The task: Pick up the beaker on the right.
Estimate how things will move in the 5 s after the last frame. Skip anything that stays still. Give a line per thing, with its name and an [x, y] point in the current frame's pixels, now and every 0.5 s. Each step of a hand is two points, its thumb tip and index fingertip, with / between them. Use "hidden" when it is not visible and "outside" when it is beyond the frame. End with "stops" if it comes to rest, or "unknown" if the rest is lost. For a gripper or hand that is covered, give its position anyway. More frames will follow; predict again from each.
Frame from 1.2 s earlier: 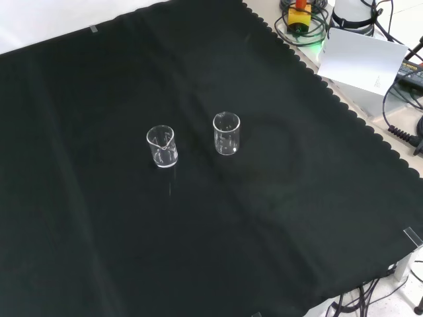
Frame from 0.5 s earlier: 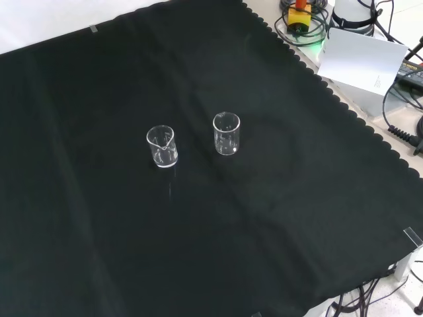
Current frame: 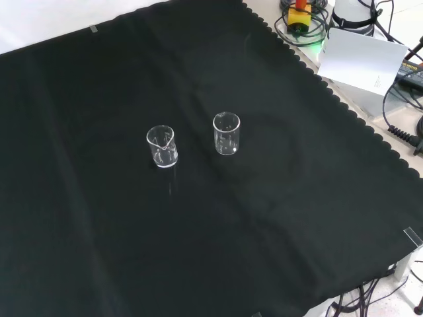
white robot hand: outside outside outside [184, 69]/[133, 61] [180, 83]/[131, 79] [178, 101]/[131, 103] [182, 113]/[134, 118] [182, 121]/[133, 128] [182, 127]/[133, 135] [182, 131]/[134, 141] [184, 135]/[137, 146]

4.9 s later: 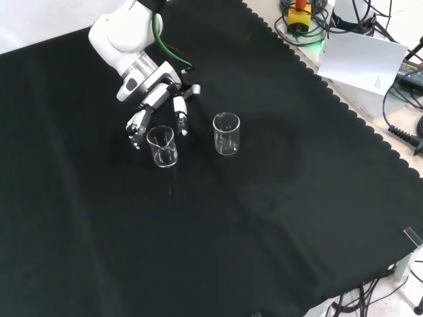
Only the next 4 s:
clear glass beaker: [163, 147] [163, 147] [163, 147] [163, 147] [163, 147] [164, 147] [164, 143] [159, 128] [153, 115]
white robot hand: [184, 134]/[137, 146] [184, 137]/[137, 148] [183, 140]/[137, 150] [181, 143]/[137, 153] [182, 145]/[143, 154] [184, 146]/[149, 155] [183, 143]/[149, 152] [178, 130]/[143, 135] [172, 118]/[135, 121]

